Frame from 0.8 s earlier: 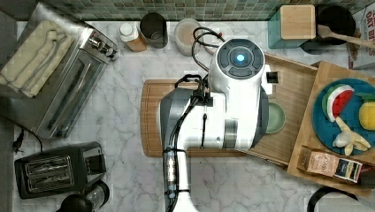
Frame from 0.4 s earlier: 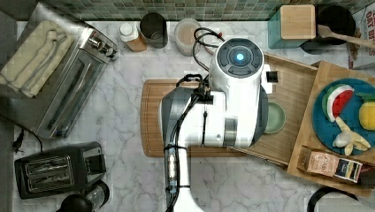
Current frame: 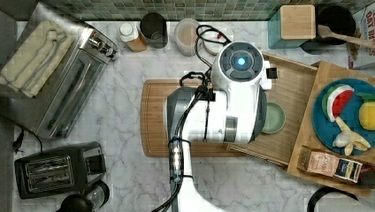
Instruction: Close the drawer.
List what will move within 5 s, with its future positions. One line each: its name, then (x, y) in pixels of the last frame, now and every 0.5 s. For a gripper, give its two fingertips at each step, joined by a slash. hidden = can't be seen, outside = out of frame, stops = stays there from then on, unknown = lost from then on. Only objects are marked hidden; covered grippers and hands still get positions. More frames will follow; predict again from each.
wooden drawer with black handle: (274, 109) (274, 109) (274, 109) (274, 109) (275, 109) (275, 109) (277, 110) (287, 113) (313, 121) (331, 126) (333, 127)
small green bowl: (270, 118) (270, 118) (270, 118) (270, 118) (270, 118) (271, 118) (273, 119) (282, 122) hidden hidden hidden
gripper: (226, 90)/(222, 87) (216, 92)/(212, 88) (213, 89)/(209, 86) (214, 94)/(210, 92) (217, 93)/(213, 91) (221, 97)/(217, 95) (224, 94)/(220, 92) (235, 97)/(230, 96) (262, 106)/(257, 104) (284, 111)/(279, 110) (283, 111)/(279, 110)

